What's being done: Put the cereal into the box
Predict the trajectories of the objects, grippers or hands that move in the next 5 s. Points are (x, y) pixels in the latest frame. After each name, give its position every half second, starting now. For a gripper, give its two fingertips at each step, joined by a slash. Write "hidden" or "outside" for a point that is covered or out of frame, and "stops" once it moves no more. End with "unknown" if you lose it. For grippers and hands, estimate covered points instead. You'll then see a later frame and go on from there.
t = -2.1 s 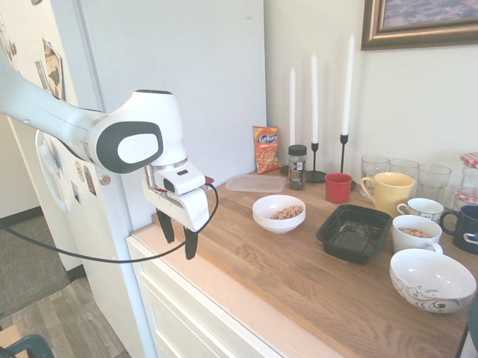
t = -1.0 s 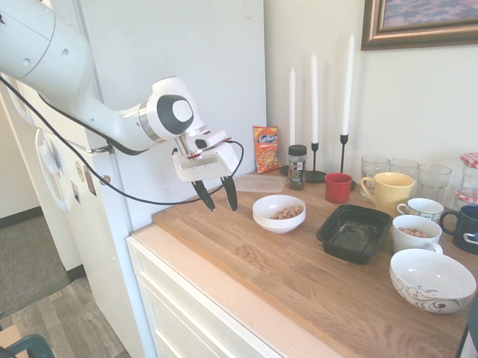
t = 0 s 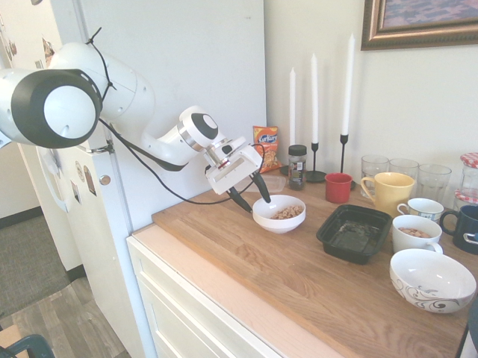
small white bowl: (279, 213) (279, 214) (280, 214) (284, 215) (291, 216) (295, 212) (294, 194) (299, 173) (312, 169) (320, 174) (322, 183)
cereal: (287, 214) (288, 214) (289, 215) (292, 215) (300, 215) (301, 210) (301, 193) (305, 174) (315, 173) (323, 180) (323, 191)
gripper: (269, 200)/(252, 210) (286, 203)/(269, 214) (293, 204)/(277, 215) (289, 208)/(277, 216) (288, 214)/(282, 218) (286, 216)/(285, 217) (284, 194)/(283, 195) (288, 166)/(286, 166) (302, 162)/(300, 162) (307, 163)/(304, 162) (310, 171)/(308, 170)

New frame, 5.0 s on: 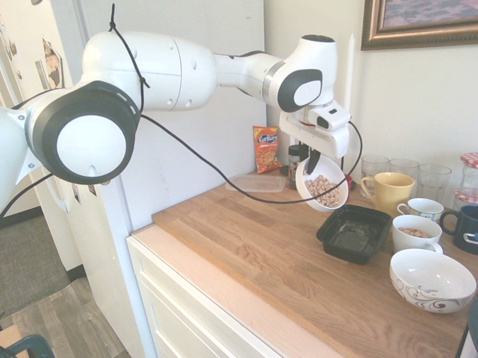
small white bowl: (322, 183) (325, 188) (332, 188) (334, 189) (339, 186) (340, 187) (341, 192) (339, 197) (337, 192) (336, 189) (335, 188)
cereal: (323, 191) (326, 196) (334, 198) (338, 205) (344, 213) (347, 223) (350, 229) (351, 234) stops
gripper: (310, 171)/(308, 170) (316, 173)/(314, 171) (325, 171)/(323, 169) (328, 172)/(327, 169) (335, 167)/(333, 165) (336, 167)/(335, 164) (339, 171)/(338, 168) (336, 179)/(335, 176) (335, 171)/(334, 168) stops

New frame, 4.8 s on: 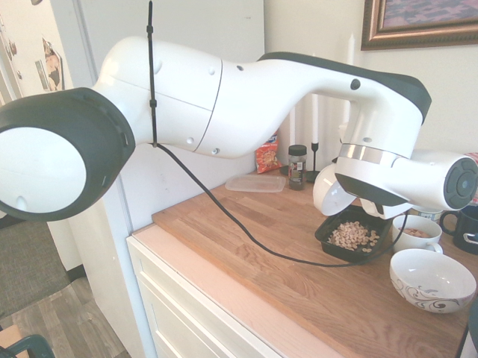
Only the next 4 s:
small white bowl: (336, 189) (334, 186) (307, 172) (302, 181) (297, 189) (291, 198) (288, 201) stops
gripper: (337, 168)/(335, 165) (331, 166)/(329, 163) (299, 158)/(297, 156) (279, 172)/(277, 172) (279, 189)/(277, 189) (280, 196)/(278, 197) (277, 200)/(276, 200) (275, 201)/(269, 202) (282, 192)/(268, 196)

